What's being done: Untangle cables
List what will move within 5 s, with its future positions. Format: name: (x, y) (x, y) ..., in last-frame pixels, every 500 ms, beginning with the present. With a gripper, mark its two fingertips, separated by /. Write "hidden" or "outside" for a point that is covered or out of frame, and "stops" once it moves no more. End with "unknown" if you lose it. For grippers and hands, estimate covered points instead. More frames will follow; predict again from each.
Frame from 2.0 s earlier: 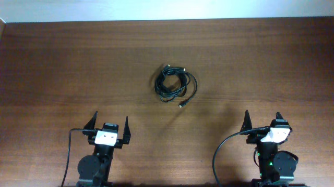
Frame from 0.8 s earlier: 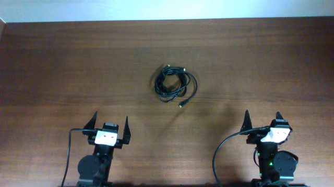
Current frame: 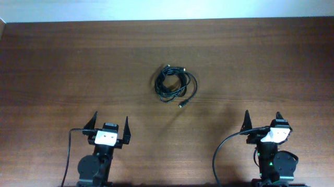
black cable: (173, 84) (173, 84) (173, 84) (173, 84) (173, 84) (178, 73) (186, 55) (161, 47) (248, 57) (259, 64) (242, 69)
black cable: (176, 86) (176, 86) (176, 86) (176, 86) (176, 86) (181, 75) (188, 56) (163, 49) (242, 62) (252, 72) (236, 81)
black cable: (171, 84) (171, 84) (171, 84) (171, 84) (171, 84) (176, 73) (184, 55) (160, 48) (248, 59) (259, 67) (244, 73)
robot's left gripper: (96, 112)/(125, 117) (100, 89)/(131, 101) (132, 41)/(156, 49) (141, 67)/(162, 60) (156, 81)/(175, 69) (161, 74)/(161, 74) (178, 34)/(178, 34) (146, 18)/(146, 18) (50, 31)/(50, 31) (90, 25)/(90, 25) (189, 52)/(207, 50)
robot's right gripper: (248, 111)/(276, 113) (244, 102)/(272, 98) (255, 59)/(289, 55) (254, 71)/(276, 69) (256, 74)/(278, 73) (255, 74)/(277, 73) (213, 62)/(228, 53) (166, 69)/(174, 53) (284, 41)/(284, 41) (201, 62)/(228, 54) (264, 59)/(309, 57)

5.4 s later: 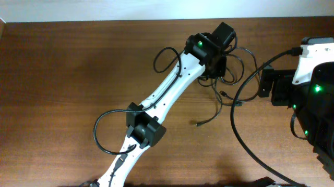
black cable: (230, 73) hidden hidden (293, 73) (258, 85) (250, 87) (250, 87) (260, 81) (308, 32) (302, 13) (285, 28)
black cable: (224, 88) (185, 94) (164, 97) stops
black cable: (232, 78) (173, 93) (142, 101) stops
robot's left gripper: (212, 74)/(212, 74) (142, 12)/(142, 12) outside (279, 38)/(309, 38) (111, 8)/(150, 0) (62, 27)/(107, 14) (62, 28)/(107, 15) stops
robot's right gripper: (265, 65)/(310, 62) (204, 58)/(235, 47) (242, 80)/(282, 64) (266, 109)/(310, 94) (228, 47)/(264, 42) (198, 53)/(218, 74) (216, 79)/(230, 71) (228, 46)/(228, 46) (311, 25)/(311, 25) outside (295, 25)/(320, 30)

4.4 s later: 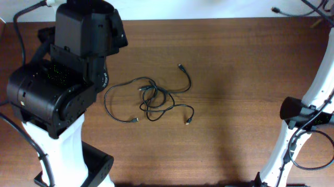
black cable: (305, 10) (289, 25) (276, 37) stops
black cable: (164, 97) (164, 97) (164, 97) (164, 97) (165, 98) (167, 101) (167, 101) (168, 101) (166, 88) (198, 65) (240, 49)
black cable: (142, 101) (142, 101) (142, 101) (142, 101) (141, 101) (140, 103) (140, 103) (140, 103) (149, 83) (201, 57) (245, 47)
robot's left gripper: (62, 29)/(107, 17) (60, 29)/(105, 16) (64, 29)/(108, 19) (59, 30)/(103, 19) (8, 44)/(57, 20) (8, 44)/(57, 20) (13, 43)/(63, 21) (13, 43)/(63, 21) (16, 42)/(66, 22) (89, 33)/(129, 26) (183, 16)/(200, 12)
robot's right gripper: outside (301, 23)/(314, 26) (276, 12)/(304, 14) (250, 18)/(287, 11) (156, 126)/(166, 104) (154, 120)/(155, 120) (136, 129)/(140, 115) (150, 125)/(154, 114) (148, 112)/(148, 112) (193, 10)/(193, 10) outside

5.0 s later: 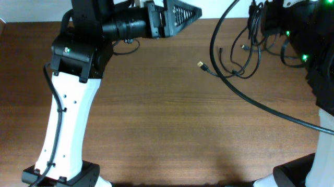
black cable: (240, 49) (222, 46) (217, 47) (215, 53) (135, 60) (124, 67) (124, 70) (109, 72) (105, 75) (102, 78) (177, 74)
black cable: (245, 47) (230, 42) (225, 41) (222, 46) (136, 54) (130, 48) (126, 40) (106, 40) (105, 42) (103, 44) (125, 72)
robot's left gripper: (183, 16)/(200, 12) (188, 16)/outside (204, 17)/(221, 7) (222, 25)/(222, 25) (105, 32)/(105, 32) (148, 27)/(148, 27) outside outside outside (79, 6)/(79, 6) (84, 29)/(84, 29)
robot's right gripper: outside outside outside outside outside outside (151, 49)/(176, 41) (105, 67)/(126, 51) (117, 69)/(128, 60) (122, 67)/(122, 66) (236, 5)/(237, 5)

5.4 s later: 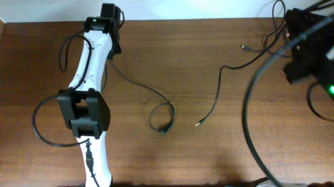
black cable: (237, 70) (313, 82) hidden hidden hidden (318, 78) (303, 82) (303, 93) (316, 81) (325, 71) (321, 95)
black cable: (142, 95) (127, 60) (134, 55) (155, 57) (177, 59) (185, 59) (172, 56) (163, 53) (166, 56) (171, 59) (169, 59)
robot's left gripper: (101, 54)/(101, 54) (110, 13)/(110, 13) (144, 5)/(144, 5) (144, 5)/(144, 5) (152, 7)/(152, 7) (152, 7)/(152, 7) (152, 8)/(152, 8) (151, 15)/(151, 15) (149, 16)/(149, 16) (147, 20)/(147, 20) (145, 22)/(145, 22)
robot's right gripper: (288, 11)/(288, 10) outside outside outside outside outside (316, 28)/outside (274, 88)/(268, 107) (286, 112)/(286, 114) outside outside

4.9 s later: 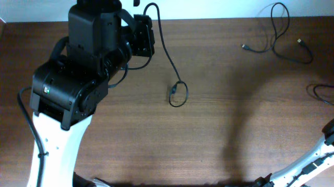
black cable: (323, 94) (317, 101) (317, 101) (317, 101) (317, 101) (317, 101) hidden (317, 101) stops
black cable: (169, 58) (168, 62) (181, 63) (187, 61) (188, 60) (187, 61) (188, 62) (194, 72) (195, 74) (191, 65) (194, 44)
robot's left gripper: (146, 19)/(146, 19) (145, 26)/(145, 26) (197, 8)/(222, 11) (127, 23)/(163, 24) (122, 31)/(158, 34) (119, 25)/(155, 26) (188, 35)/(201, 59) (212, 52)/(207, 81) (219, 42)/(216, 71) (165, 50)/(165, 50) (240, 12)/(240, 12)
robot's right gripper: outside outside (328, 3)/outside (241, 33)/(260, 43) (192, 71)/(205, 82) (206, 53)/(206, 53) (274, 30)/(274, 30) (249, 45)/(249, 45) (250, 54)/(250, 54) (290, 36)/(290, 36) (326, 32)/(326, 32)

